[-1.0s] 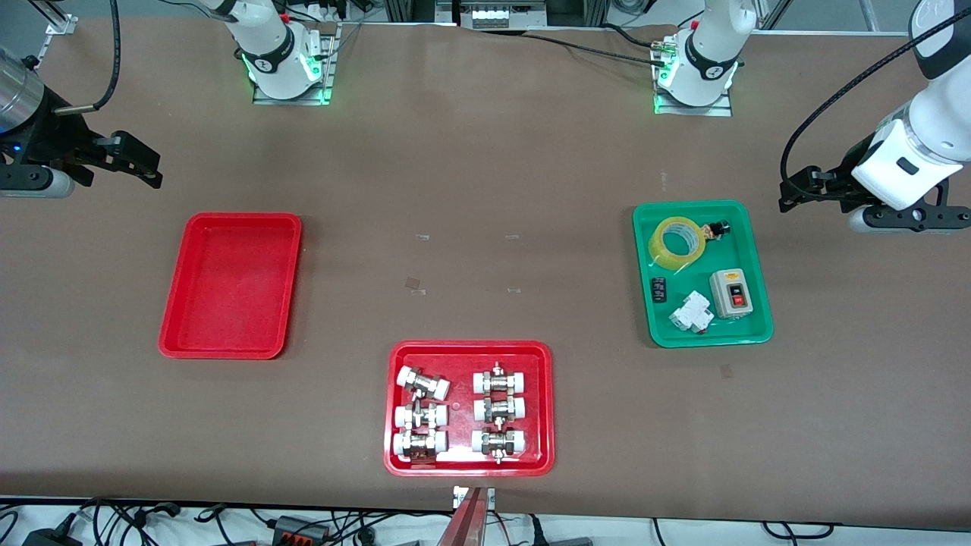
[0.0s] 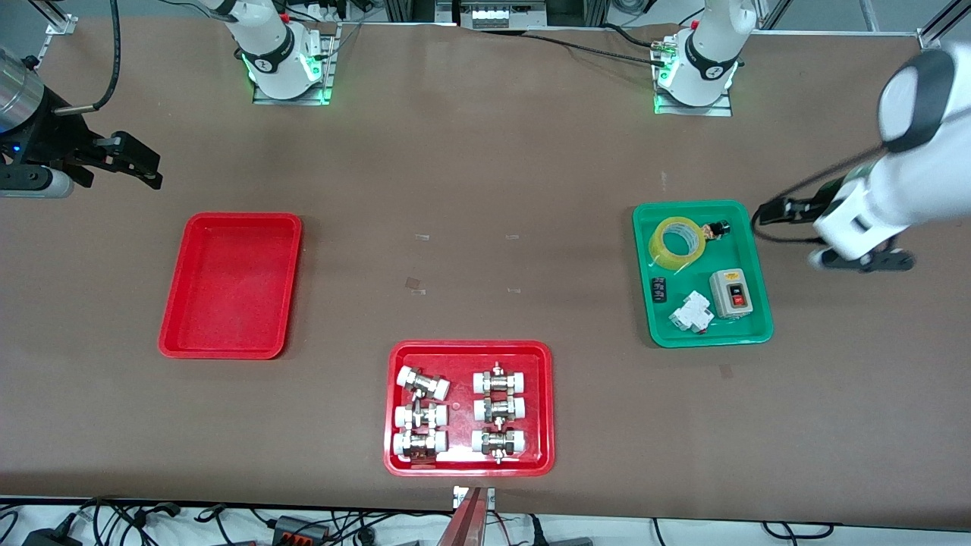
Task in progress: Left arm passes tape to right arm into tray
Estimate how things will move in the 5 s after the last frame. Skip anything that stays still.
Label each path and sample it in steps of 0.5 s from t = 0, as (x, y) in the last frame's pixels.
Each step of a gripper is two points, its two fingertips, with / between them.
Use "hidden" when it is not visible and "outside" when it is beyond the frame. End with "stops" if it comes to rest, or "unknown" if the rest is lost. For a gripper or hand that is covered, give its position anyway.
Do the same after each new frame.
yellow tape roll: (677, 243) (677, 243) (677, 243) (677, 243) (676, 243) (675, 241) (680, 243) (592, 256) (505, 269) (437, 283) (424, 290)
robot's left gripper: (761, 219)/(813, 221) (702, 247)/(743, 248) (684, 247)/(723, 246) (677, 238)/(715, 234) (679, 237)/(700, 234) (689, 236)/(698, 234) (703, 238)/(713, 238) (616, 220)/(627, 222) (516, 268)/(527, 269) (452, 272)/(461, 269) (435, 281)/(443, 277)
robot's right gripper: (93, 182)/(156, 183) (93, 182)/(157, 184) (93, 182)/(157, 184) (93, 182)/(157, 184) (93, 182)/(157, 184) (93, 182)/(157, 183) (93, 182)/(157, 183) (101, 184)/(163, 186) (183, 195)/(230, 187) (300, 245)/(331, 231) (349, 284)/(379, 269)

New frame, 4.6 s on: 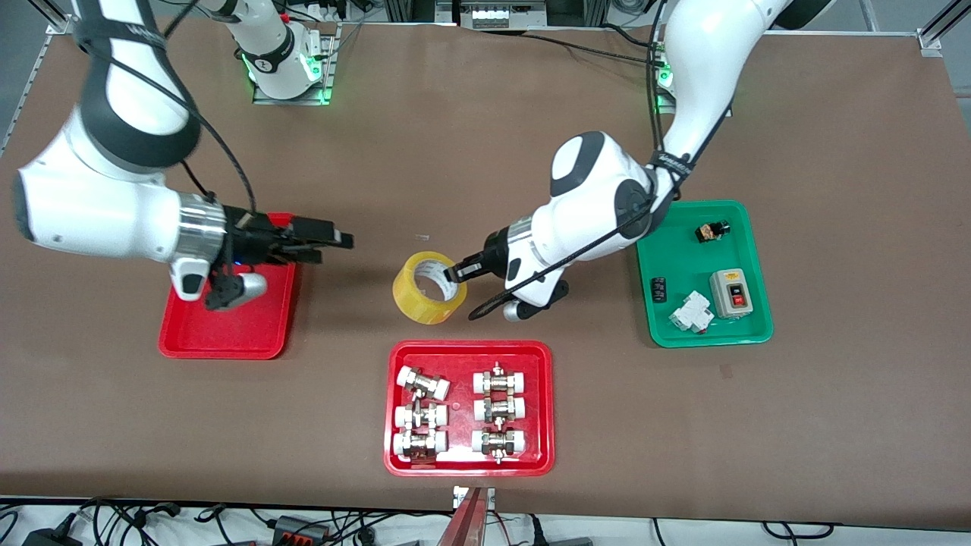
yellow tape roll: (429, 288) (422, 291) (418, 293) (418, 293) (417, 298) (379, 299) (279, 286) (264, 281) (256, 277) (249, 273) (249, 273)
robot's left gripper: (443, 276)/(452, 272) (434, 281)/(442, 277) (430, 278)/(437, 273) (432, 281)/(439, 276) (429, 287)/(443, 278) (533, 315)/(566, 289) (686, 265)/(732, 241) (770, 245)/(824, 229) (787, 221)/(844, 214) (785, 223)/(841, 216) (806, 219)/(860, 210)
robot's right gripper: (322, 258)/(352, 243) (359, 291)/(389, 276) (380, 303)/(410, 287) (393, 308)/(412, 297) (393, 309)/(411, 299) (371, 312)/(388, 304) (253, 295)/(264, 287) (224, 282)/(230, 271) (220, 283)/(230, 267) (185, 305)/(213, 275) (147, 255)/(198, 235)

